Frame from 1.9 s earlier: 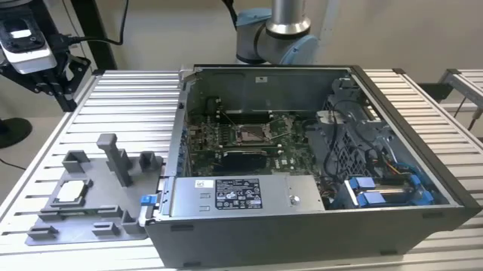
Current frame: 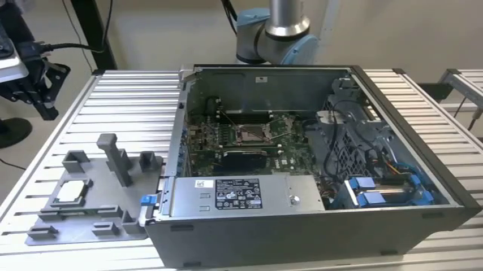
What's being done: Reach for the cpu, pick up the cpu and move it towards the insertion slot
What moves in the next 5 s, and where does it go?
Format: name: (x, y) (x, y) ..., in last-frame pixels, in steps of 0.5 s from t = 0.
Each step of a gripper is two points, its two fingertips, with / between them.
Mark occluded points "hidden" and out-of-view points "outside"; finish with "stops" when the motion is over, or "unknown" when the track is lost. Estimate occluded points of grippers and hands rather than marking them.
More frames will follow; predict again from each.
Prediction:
black two-finger robot gripper: (48, 119)/(52, 118) (41, 121)/(46, 120) (38, 122)/(42, 121) (37, 123)/(41, 122) (32, 122)/(46, 121) (27, 120)/(51, 121) (21, 119)/(56, 120) stops

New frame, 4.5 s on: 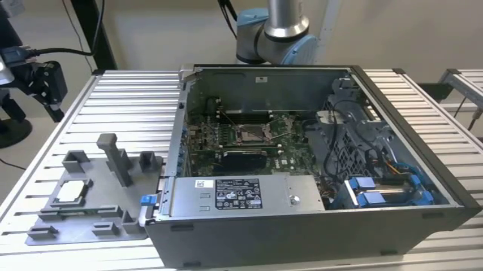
black two-finger robot gripper: (21, 120)/(57, 120) (22, 121)/(58, 121) (23, 122)/(58, 123) (23, 122)/(58, 123) (23, 123)/(59, 123) (24, 123)/(59, 124) (24, 124)/(60, 124) (25, 125)/(60, 125) (26, 126)/(61, 127) stops

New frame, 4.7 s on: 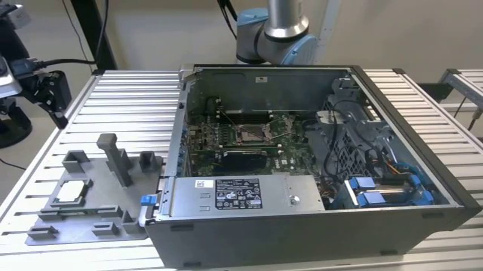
black two-finger robot gripper: (27, 127)/(61, 128) (28, 128)/(62, 129) (28, 130)/(63, 130) (29, 131)/(64, 132) (30, 132)/(64, 133) (31, 135)/(65, 135) (32, 137)/(66, 136) (33, 139)/(67, 138) (34, 141)/(68, 140) (35, 142)/(69, 142) (37, 144)/(70, 143)

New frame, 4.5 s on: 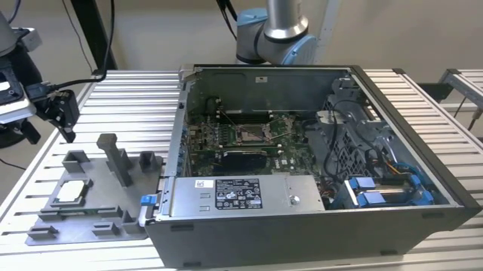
black two-finger robot gripper: (35, 142)/(69, 142) (37, 144)/(70, 143) (38, 146)/(71, 145) (38, 149)/(72, 148) (38, 153)/(71, 151) (38, 156)/(71, 154) (39, 158)/(72, 155) stops

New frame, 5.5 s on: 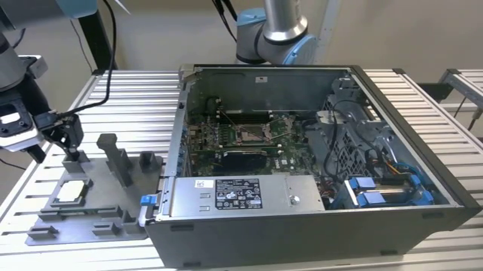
black two-finger robot gripper: (41, 162)/(74, 160) (42, 163)/(75, 161) (42, 164)/(75, 162) (42, 167)/(75, 165) (42, 170)/(75, 167) (43, 172)/(75, 170) (43, 173)/(75, 172) stops

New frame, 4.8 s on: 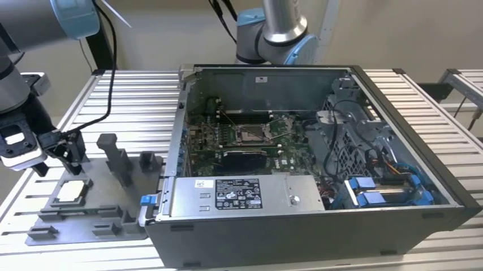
black two-finger robot gripper: (44, 176)/(77, 174) (44, 178)/(77, 175) (45, 179)/(77, 177) (46, 181)/(78, 179) (47, 183)/(79, 181) (48, 185)/(79, 183) (49, 187)/(80, 185) (50, 189)/(81, 187) (51, 190)/(82, 189) stops

